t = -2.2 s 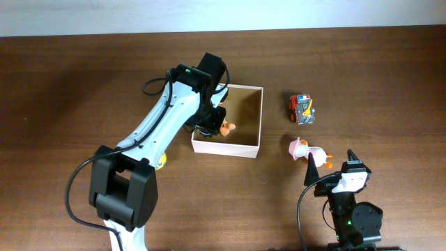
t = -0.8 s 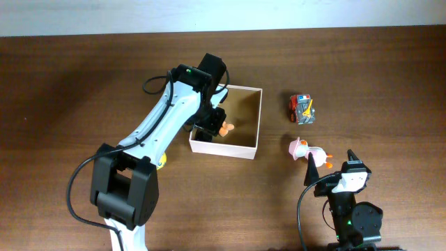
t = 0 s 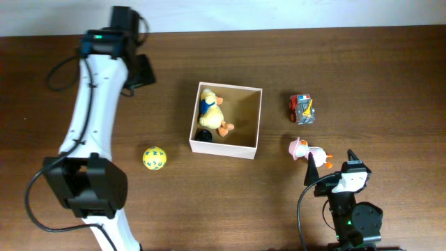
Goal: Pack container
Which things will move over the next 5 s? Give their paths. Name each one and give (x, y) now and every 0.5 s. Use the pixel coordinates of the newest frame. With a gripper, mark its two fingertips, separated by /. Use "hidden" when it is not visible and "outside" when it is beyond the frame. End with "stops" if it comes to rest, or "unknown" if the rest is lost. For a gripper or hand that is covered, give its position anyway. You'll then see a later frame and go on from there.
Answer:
robot's left gripper: (122, 87)/(146, 80) (98, 94)/(130, 84) stops
robot's right gripper: (311, 154)/(348, 151) (311, 154)/(348, 151) (311, 154)/(348, 151) (311, 154)/(348, 151) (311, 154)/(348, 151) (318, 150)/(356, 149) (341, 133)/(383, 140) (322, 62)/(362, 61) (304, 82)/(337, 78) (293, 98)/(319, 93) (291, 108)/(316, 104)

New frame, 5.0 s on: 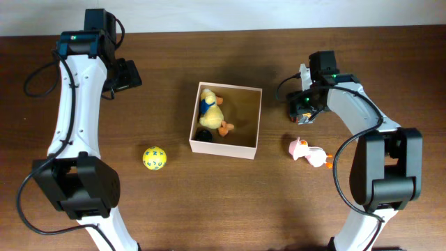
red and grey toy truck: (302, 109) (302, 109) (306, 88) (282, 76) (255, 70) (247, 80) (238, 89) (239, 103) (240, 117) (240, 116) (239, 113)
robot's right gripper: (291, 108)/(316, 104) (291, 113)/(313, 110) (297, 90)/(314, 88) (286, 64)/(304, 56) (246, 79)/(260, 64) (239, 86)/(251, 68) (236, 100)/(245, 81) (234, 109)/(241, 88) (235, 98)/(240, 86) (242, 103)/(242, 103) (240, 118)/(240, 118)

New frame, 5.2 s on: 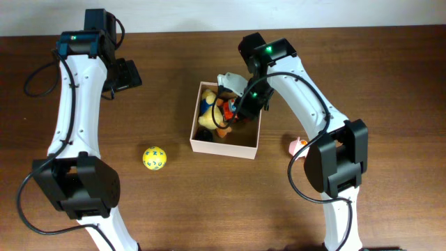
robot's right gripper: (239, 116)/(239, 116) (235, 115)/(235, 115) (233, 112)/(233, 112) (230, 104)/(230, 104) (224, 99)/(231, 91) (254, 73)/(276, 58) (300, 78)/(335, 70) (330, 76)/(376, 68) (325, 145)/(361, 138) (306, 157)/(334, 144) (300, 163)/(318, 153)

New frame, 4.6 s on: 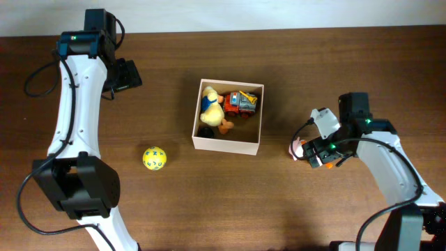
toy duck with pink hat: (309, 153) (307, 152) (299, 110) (255, 78) (238, 100) (240, 108) (240, 123) (240, 128) stops
robot's left gripper: (96, 95)/(131, 84) (96, 95)/(131, 84) (96, 95)/(131, 84) (96, 95)/(131, 84) (96, 95)/(131, 84) (96, 95)/(131, 84) (96, 95)/(131, 84) (96, 95)/(131, 84) (96, 95)/(131, 84) (96, 95)/(131, 84) (95, 106)/(131, 98)
robot's right gripper: (306, 156)/(332, 143) (302, 161)/(314, 155) (308, 103)/(310, 103) (254, 77)/(255, 76) (239, 98)/(239, 98) (239, 110)/(249, 108) (234, 115)/(254, 112) (231, 90)/(252, 84) (306, 59)/(341, 59) (313, 58)/(347, 60) (313, 58)/(347, 60)

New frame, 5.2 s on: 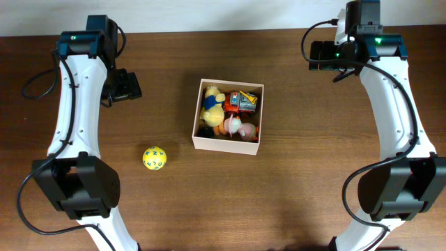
yellow ball with blue letters: (155, 158) (155, 158) (155, 158) (155, 158) (155, 159) (155, 137) (159, 102) (188, 73) (203, 99) (209, 115) (212, 124)
robot's left gripper: (95, 106)/(131, 98) (104, 90)/(139, 79) (134, 123)/(165, 117) (142, 152)/(172, 148) (144, 159)/(172, 156) (156, 162)/(159, 161) (151, 82)/(158, 82) (190, 72)/(198, 74) (211, 95)/(219, 100) (210, 114)/(218, 118) (206, 124)/(218, 131)

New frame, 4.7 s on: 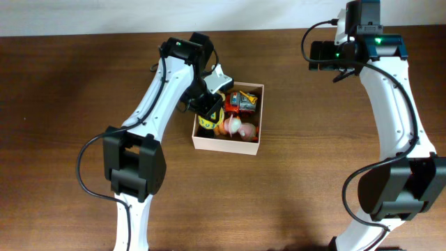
yellow ball with blue letters: (210, 117) (212, 128) (214, 131) stops
robot's left gripper: (210, 117)/(218, 121) (204, 123)/(221, 132) (207, 109)/(223, 119) (143, 62)/(170, 61) (98, 65)/(131, 54) stops
robot's right gripper: (313, 58)/(347, 60) (313, 58)/(347, 60) (313, 58)/(347, 60) (313, 58)/(347, 60) (313, 58)/(347, 60) (313, 58)/(347, 60) (313, 58)/(347, 60) (313, 58)/(347, 59) (312, 61)/(347, 62) (348, 41)/(400, 41) (382, 117)/(442, 119)

